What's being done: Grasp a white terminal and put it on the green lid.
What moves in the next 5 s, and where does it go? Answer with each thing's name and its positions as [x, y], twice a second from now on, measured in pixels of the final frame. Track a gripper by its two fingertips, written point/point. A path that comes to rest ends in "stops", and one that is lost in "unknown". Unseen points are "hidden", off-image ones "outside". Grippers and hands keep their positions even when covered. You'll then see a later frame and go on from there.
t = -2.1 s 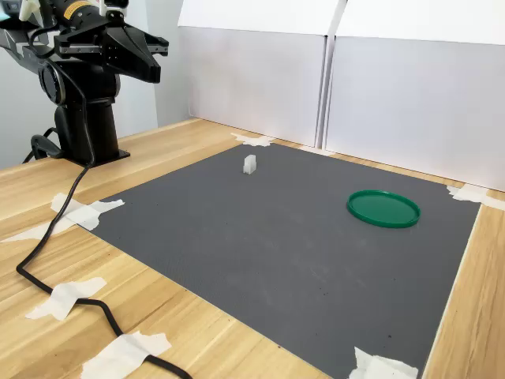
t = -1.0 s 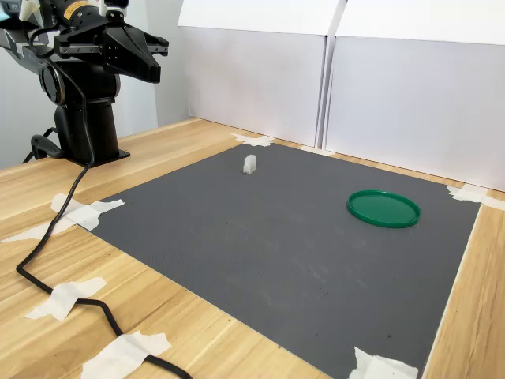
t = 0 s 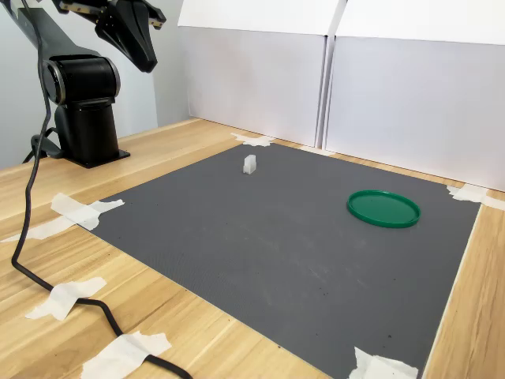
gripper: [152, 72]/[152, 72] [137, 70]/[137, 70] [161, 79]/[141, 84] [192, 87]/[151, 103] [204, 98]/[166, 114] [237, 96]/[212, 114] [262, 121]/[239, 137] [262, 136]/[240, 154] [256, 148]/[236, 165] [257, 154]/[239, 171] [257, 158]/[239, 176]

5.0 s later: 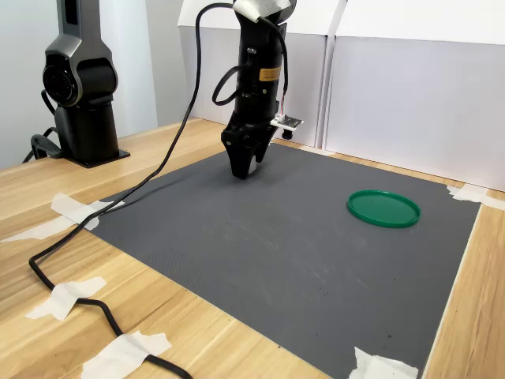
white terminal: [249, 164] hidden hidden hidden hidden hidden hidden [380, 200] stops
gripper: [257, 158]/[239, 176] [254, 162]/[244, 172] [268, 150]/[261, 160] [325, 151]/[319, 160] [373, 192]/[371, 204] [378, 194]/[377, 207] [381, 197]/[380, 217] [394, 158]/[394, 175] [358, 124]/[352, 132] [252, 102]/[252, 102] [174, 82]/[174, 82]

